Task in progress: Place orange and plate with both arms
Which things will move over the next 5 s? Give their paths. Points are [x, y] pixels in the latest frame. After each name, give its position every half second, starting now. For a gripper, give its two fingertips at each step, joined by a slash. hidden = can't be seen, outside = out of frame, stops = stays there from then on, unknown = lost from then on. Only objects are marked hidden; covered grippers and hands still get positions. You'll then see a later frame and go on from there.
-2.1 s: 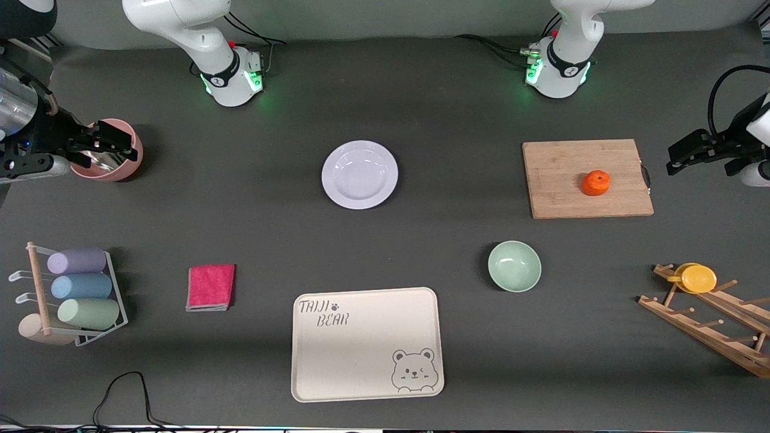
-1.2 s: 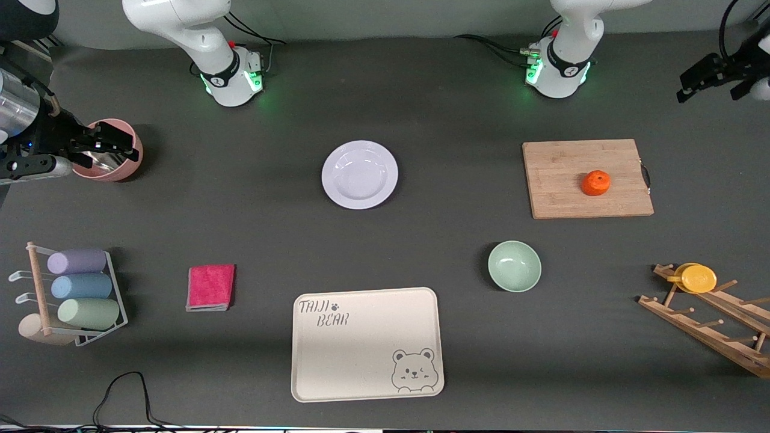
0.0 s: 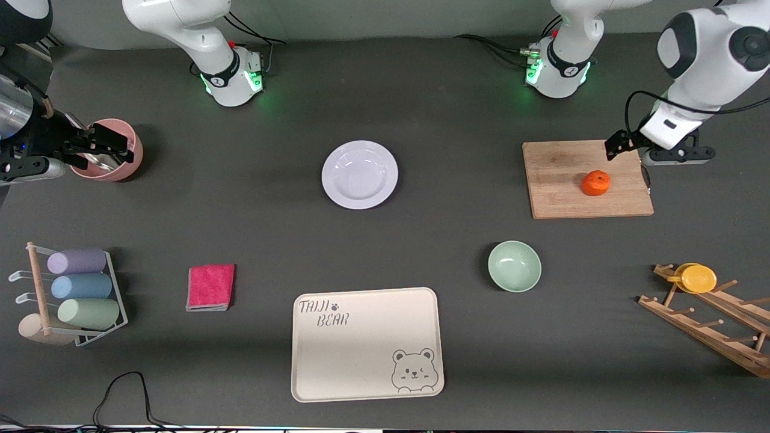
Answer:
orange: [596, 183] [595, 183] [594, 184] [597, 184] [604, 185] [650, 168] [610, 160] [493, 147] [413, 145] [382, 156] [357, 164]
robot's left gripper: [610, 157]/[646, 156] [589, 173]/[622, 172] [578, 185]/[608, 184] [578, 185]/[605, 185] [587, 188]/[610, 187] [630, 169]/[659, 168] [613, 163]/[643, 160] [466, 146]/[495, 138] [366, 143]/[394, 135] [343, 153]/[366, 147] [346, 167]/[367, 162]

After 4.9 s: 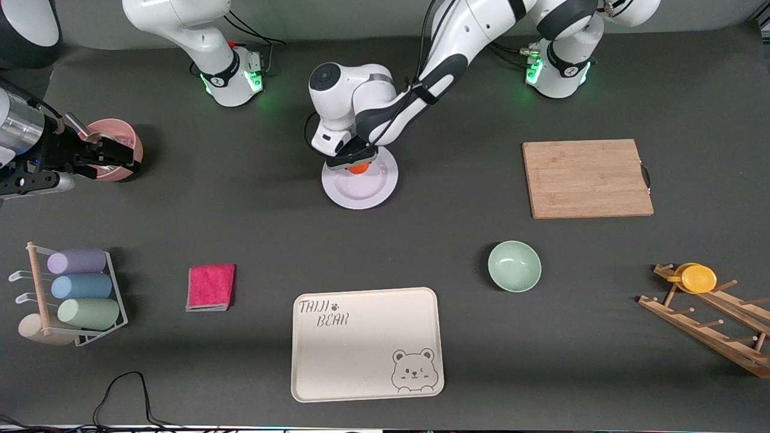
robot's left gripper: [346, 166]/[367, 161] [346, 170]/[367, 165] [344, 173]/[369, 168] [342, 174]/[372, 167] [378, 147]/[417, 137] [522, 165]/[569, 153] [641, 179]/[691, 169] [680, 178]/[733, 171] [689, 165]/[745, 161] [679, 165]/[734, 161] [679, 174]/[734, 171]
robot's right gripper: [98, 175]/[137, 169] [99, 175]/[138, 169] [101, 175]/[140, 169] [102, 175]/[140, 169] [121, 168]/[151, 161] [168, 165]/[189, 156] [214, 166]/[228, 156] [251, 159]/[256, 147] [273, 157]/[276, 145] [299, 164]/[301, 151] [316, 172]/[319, 160]

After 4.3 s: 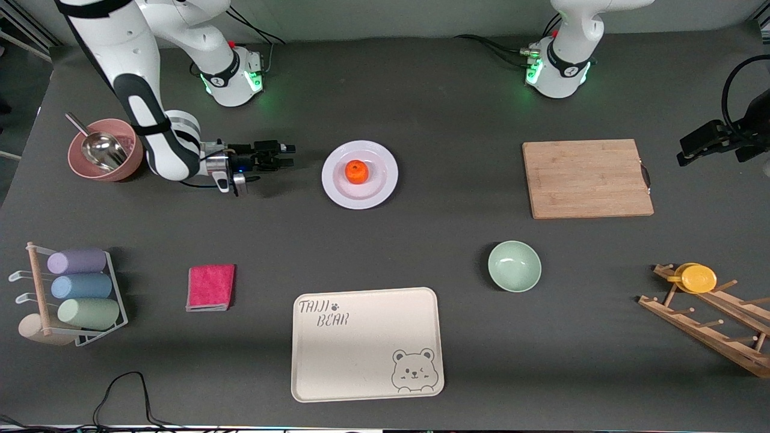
orange: [356, 172] [356, 172] [356, 172] [357, 171] [359, 170] [360, 164] [355, 165] [351, 165] [345, 178] [345, 242] [351, 305]
pale lavender plate: [360, 174] [360, 174] [360, 174] [361, 174] [362, 173] [361, 172] [357, 175] [352, 178] [346, 191] [344, 257] [349, 320]
robot's left gripper: [682, 161]/[737, 157] [679, 172]/[734, 168] [678, 175]/[732, 172] [679, 176]/[734, 172] [674, 175]/[728, 174] [675, 172]/[731, 174] [675, 172]/[731, 174] [675, 172]/[731, 174] [674, 172]/[730, 174] [673, 172]/[728, 174] [669, 172]/[723, 174]
robot's right gripper: [294, 161]/[296, 149] [311, 170]/[313, 159] [323, 174]/[326, 161] [329, 177]/[332, 165] [335, 176]/[336, 173] [335, 175]/[335, 174] [338, 180]/[338, 179] [329, 176]/[329, 175] [309, 189]/[309, 188] [300, 256]/[300, 255] [314, 320]/[314, 320]

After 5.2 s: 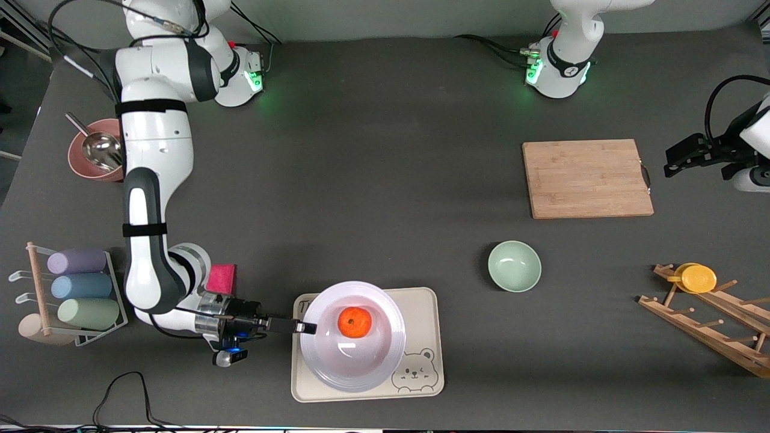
orange: [354, 322] [354, 333] [359, 334] [364, 330] [367, 329] [368, 333] stops
pale lavender plate: [353, 337] [353, 346] [357, 346] [363, 342] [364, 341] [367, 344] stops
robot's right gripper: [317, 328]/[317, 328] [317, 343]/[317, 343] [327, 338]/[327, 338] [332, 335]/[332, 335] [334, 335]/[334, 334] [334, 337]/[335, 334] [323, 347]/[324, 336] [315, 350]/[317, 337] [301, 342]/[305, 330] [260, 309]/[273, 296] [201, 274]/[226, 262]

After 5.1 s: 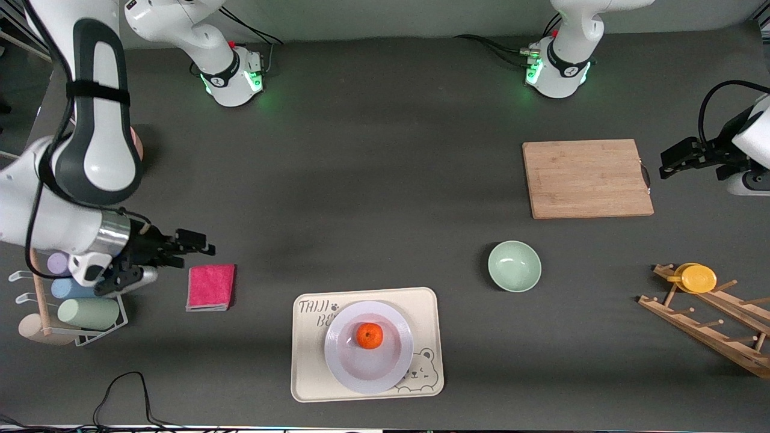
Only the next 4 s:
robot's right gripper: [185, 264]/[214, 252] [132, 233]/[168, 223] [105, 224]/[145, 217] [98, 223]/[139, 218] [91, 223]/[131, 218] [113, 215]/[150, 208] [127, 186]/[167, 177] [115, 172]/[157, 163] [116, 171]/[156, 162]

